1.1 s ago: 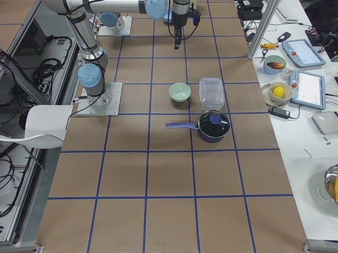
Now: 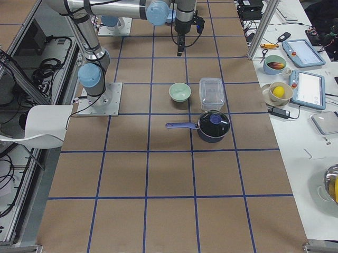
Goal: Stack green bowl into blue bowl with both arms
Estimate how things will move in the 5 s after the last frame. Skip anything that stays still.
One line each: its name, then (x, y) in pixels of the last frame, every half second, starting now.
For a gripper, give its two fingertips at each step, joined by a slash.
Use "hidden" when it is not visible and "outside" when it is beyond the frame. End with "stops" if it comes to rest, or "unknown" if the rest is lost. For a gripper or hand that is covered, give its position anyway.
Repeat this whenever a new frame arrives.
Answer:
green bowl: (180, 92) (180, 92) (180, 92) (180, 92) (180, 92) (180, 92) (181, 91) (183, 87) (186, 83) (189, 69) (192, 49)
blue bowl: (170, 16) (170, 16) (170, 16) (170, 16) (171, 19) (178, 27) (184, 36) hidden hidden hidden (185, 53)
left gripper: outside outside outside (168, 22)/(169, 19) (169, 25)/(170, 22) (177, 33)/(177, 31) (184, 41)/(184, 40) (185, 43)/(186, 41) (187, 45)/(188, 42) (189, 37)/(190, 34) (191, 22)/(192, 19)
right gripper: (179, 56)/(181, 52) (181, 74)/(183, 70) (183, 92)/(184, 87) (183, 103)/(185, 98) (182, 105)/(184, 100) (181, 103)/(183, 99) (181, 101)/(182, 99) (184, 98)/(185, 95) (186, 95)/(187, 92) (190, 82)/(191, 79) (192, 59)/(193, 57)

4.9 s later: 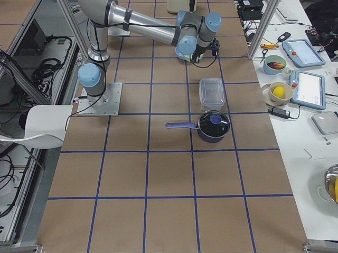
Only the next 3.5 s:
green bowl: (193, 52) (188, 41) (185, 45) (185, 48) stops
right gripper: (194, 63)/(195, 61) (189, 50)/(190, 48) (186, 53)/(187, 51) (187, 54)/(188, 51) (186, 54)/(188, 50) (182, 53)/(184, 49) (177, 49)/(179, 46) (175, 47)/(176, 44)

